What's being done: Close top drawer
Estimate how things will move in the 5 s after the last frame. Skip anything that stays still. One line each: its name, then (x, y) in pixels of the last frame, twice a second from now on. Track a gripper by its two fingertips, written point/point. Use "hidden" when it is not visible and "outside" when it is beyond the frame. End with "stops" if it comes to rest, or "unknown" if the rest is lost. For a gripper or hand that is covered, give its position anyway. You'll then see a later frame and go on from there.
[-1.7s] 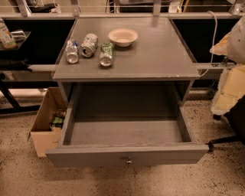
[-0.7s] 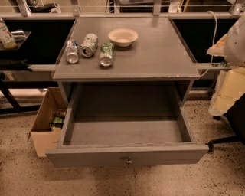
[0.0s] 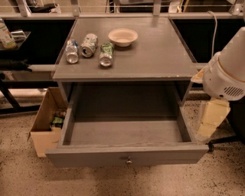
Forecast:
robot gripper with yellow fingers: (192, 80)/(200, 138) (183, 88)/(193, 146) (174, 96)/(186, 155) (159, 120)/(166, 155) (151, 144)/(154, 159) (147, 160)/(149, 165) (147, 161)/(148, 165) (147, 170)/(149, 175) (148, 176)/(149, 181) (148, 175)/(150, 180) (151, 171)/(153, 176)

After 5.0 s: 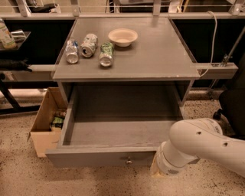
gray top drawer: (127, 123) (127, 123) (127, 122) (127, 122) (127, 120) (126, 115) (126, 111) (126, 111) (126, 110) stops
robot gripper with yellow fingers: (151, 171)/(153, 176) (152, 168)/(154, 173) (153, 165)/(155, 170) (153, 163)/(156, 173) (154, 155)/(158, 184) (154, 146)/(158, 175) (154, 136)/(158, 167) (152, 137)/(154, 150) (154, 139)/(155, 142) (155, 136)/(156, 139) (155, 136)/(156, 139)

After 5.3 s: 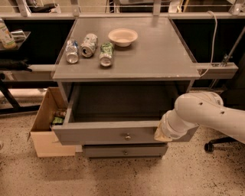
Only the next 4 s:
gray top drawer: (126, 108) (126, 104) (125, 99) (125, 99) (125, 99) (125, 99) (125, 99) (125, 97) (125, 92)
robot gripper with yellow fingers: (155, 136)/(156, 139) (156, 126)/(158, 149) (157, 116)/(160, 158) (159, 122)/(161, 144) (160, 127)/(162, 131) (160, 124)/(162, 128) (160, 123)/(162, 127) (161, 120)/(162, 132) (163, 108)/(164, 145)

